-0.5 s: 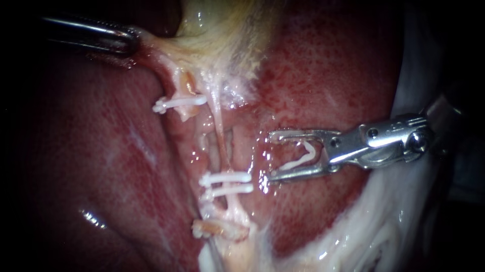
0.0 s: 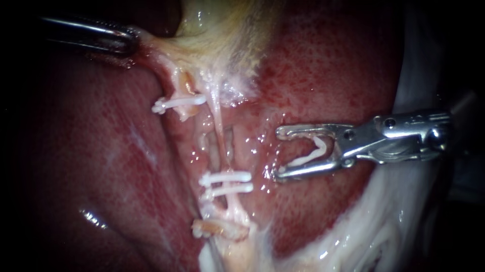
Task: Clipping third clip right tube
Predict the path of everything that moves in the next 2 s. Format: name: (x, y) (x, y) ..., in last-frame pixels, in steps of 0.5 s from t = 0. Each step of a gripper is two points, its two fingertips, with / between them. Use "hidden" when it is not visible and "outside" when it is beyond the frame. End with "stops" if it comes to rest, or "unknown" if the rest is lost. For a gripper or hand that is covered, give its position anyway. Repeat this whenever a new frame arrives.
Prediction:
white surgical clip: (308, 150) (260, 144) (236, 148) (224, 144) (218, 141)
right gripper: (277, 131)/(277, 175) (230, 126)/(229, 168) (207, 129)/(206, 172) (192, 130)/(195, 166) (184, 129)/(189, 161)

